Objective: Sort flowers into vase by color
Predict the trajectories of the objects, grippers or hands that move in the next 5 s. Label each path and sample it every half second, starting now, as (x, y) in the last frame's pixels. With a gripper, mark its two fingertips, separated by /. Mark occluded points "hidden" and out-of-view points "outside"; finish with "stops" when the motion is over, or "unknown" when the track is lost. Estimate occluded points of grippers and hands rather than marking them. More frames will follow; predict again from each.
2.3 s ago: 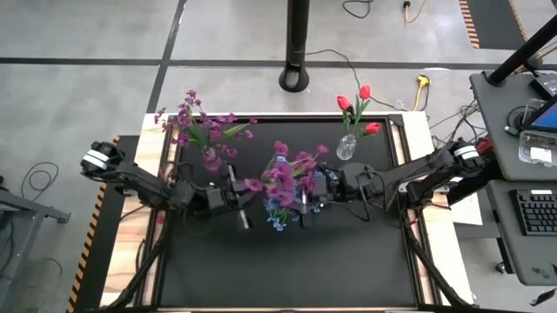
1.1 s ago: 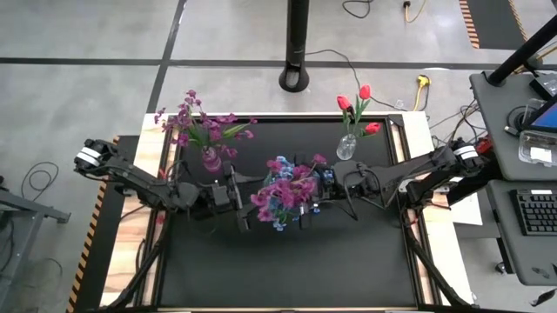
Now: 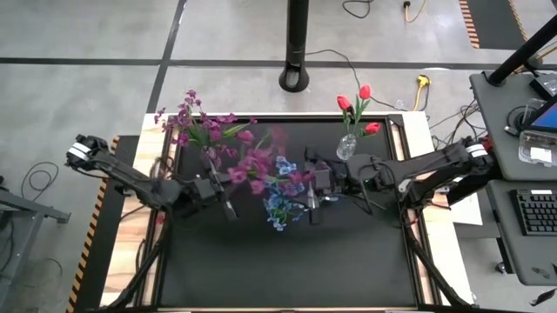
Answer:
purple flower stem: (260, 167) (218, 136) (201, 130) (196, 127) (198, 119) (202, 118) (207, 116) (211, 116) (211, 116) (208, 113) (205, 114)
left gripper: (250, 175)/(251, 178) (214, 155)/(216, 157) (201, 148)/(203, 151) (197, 141)/(200, 144) (201, 134)/(203, 137) (204, 131)/(207, 134) stops

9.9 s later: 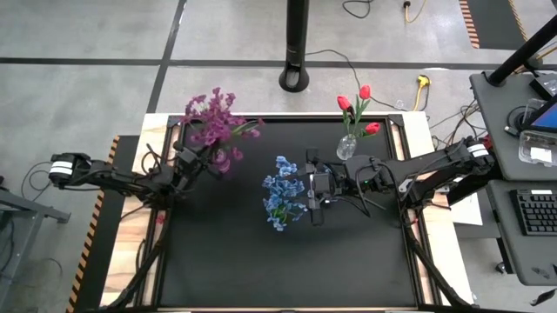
purple flower stem: (211, 123) (211, 124) (211, 126) (211, 127) (211, 128) (211, 129) (209, 128) (208, 129) (197, 135) stops
left gripper: (211, 143)/(213, 145) (210, 144)/(213, 147) (210, 146)/(212, 149) (211, 148)/(214, 150) (213, 149)/(215, 152) (214, 150)/(217, 153) (213, 149)/(220, 154) (211, 146)/(225, 160) (201, 150)/(219, 163) stops

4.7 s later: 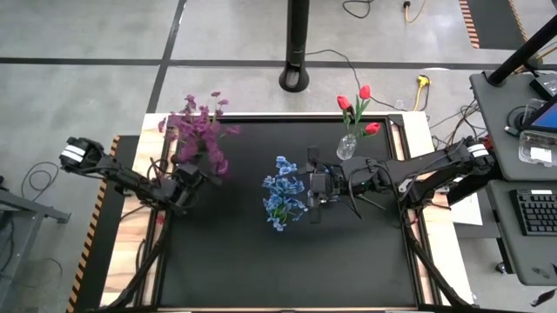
purple flower stem: (194, 135) (194, 136) (193, 137) (191, 138) (191, 139) (191, 140) (190, 145) (188, 148) (187, 149) stops
purple vase with purple flowers: (218, 163) (218, 163) (217, 164) (216, 164) (215, 165) (215, 165) (212, 168) (209, 169) stops
left gripper: (199, 151)/(218, 164) (198, 153)/(218, 165) (197, 154)/(216, 166) (195, 155)/(214, 167) (197, 157)/(216, 169) (199, 160)/(218, 171) (199, 165)/(220, 181) (199, 167)/(222, 185) (218, 186)/(229, 198) (225, 192)/(229, 199) (231, 203)/(232, 209)

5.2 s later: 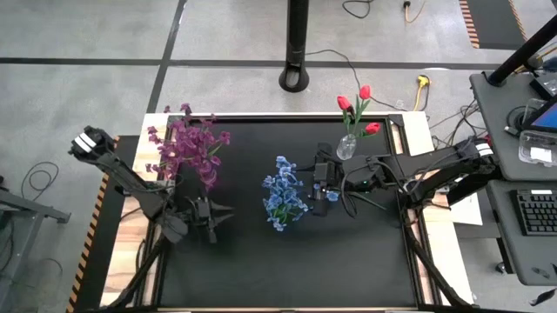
left gripper: (234, 209)/(234, 215) (207, 207)/(207, 212) (207, 198)/(208, 205) (212, 192)/(214, 207) (213, 187)/(219, 213) (214, 197)/(217, 219) (215, 203)/(214, 213) (219, 185)/(220, 190) (220, 177)/(222, 179) stops
right gripper: (294, 169)/(292, 194) (294, 169)/(292, 194) (294, 169)/(291, 194) (293, 171)/(292, 196) (304, 171)/(302, 196) (335, 175)/(331, 197) (351, 181)/(347, 201) (355, 186)/(350, 205) (355, 190)/(351, 203) (354, 194)/(352, 198) (350, 187)/(349, 191)

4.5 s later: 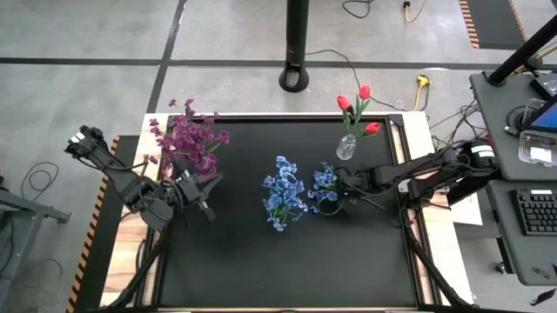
blue flower stem: (335, 190) (336, 180) (337, 170) (339, 160) (351, 219) (328, 258) (288, 253) (279, 240) (270, 226) (268, 221) (267, 217)
left gripper: (220, 174)/(222, 177) (221, 175)/(223, 177) (222, 176)/(224, 178) (223, 177)/(225, 179) (230, 182)/(231, 184) (240, 201)/(240, 203) (244, 213)/(244, 217) stops
right gripper: (354, 194)/(352, 198) (350, 187)/(349, 191) (347, 181)/(346, 184) (343, 174)/(342, 177) (344, 215)/(344, 218) (324, 242)/(325, 245) (288, 233)/(287, 237) (282, 225)/(281, 228) (276, 216)/(275, 220) (275, 213)/(274, 216) (275, 210)/(274, 213)

